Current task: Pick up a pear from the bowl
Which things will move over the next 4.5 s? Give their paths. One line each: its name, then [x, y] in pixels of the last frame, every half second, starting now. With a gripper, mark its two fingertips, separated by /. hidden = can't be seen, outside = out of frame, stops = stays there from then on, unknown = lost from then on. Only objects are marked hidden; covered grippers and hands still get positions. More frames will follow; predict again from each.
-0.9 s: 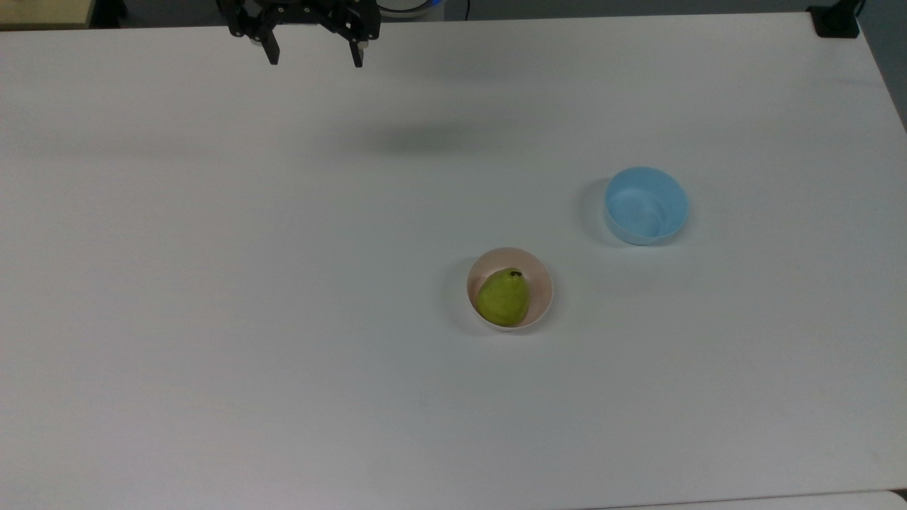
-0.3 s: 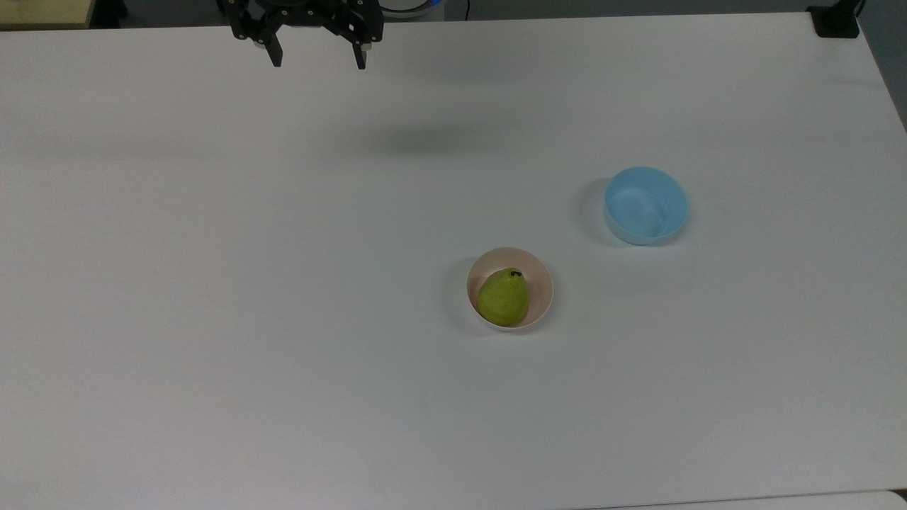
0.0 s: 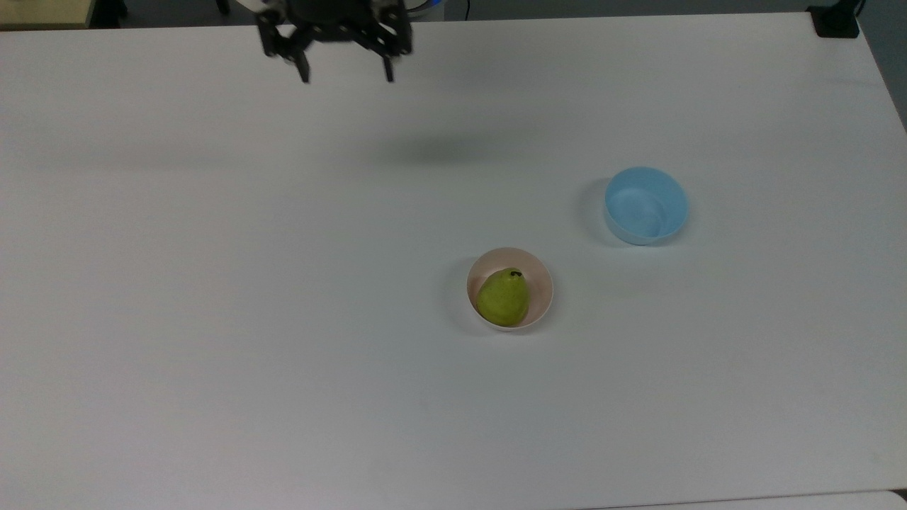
green pear: [503, 297] [503, 297] [503, 297] [504, 297] [506, 297] [510, 295] [493, 280] [400, 262] [341, 265] [340, 269]
black robot gripper: [306, 82]/[390, 82] [426, 197]/[506, 196] [468, 267]/[542, 266] [477, 286]/[546, 283] [480, 296]/[542, 292] [482, 296]/[540, 293] [466, 281]/[522, 279] [374, 260]/[431, 263] [315, 259]/[370, 264] [308, 261]/[372, 266]

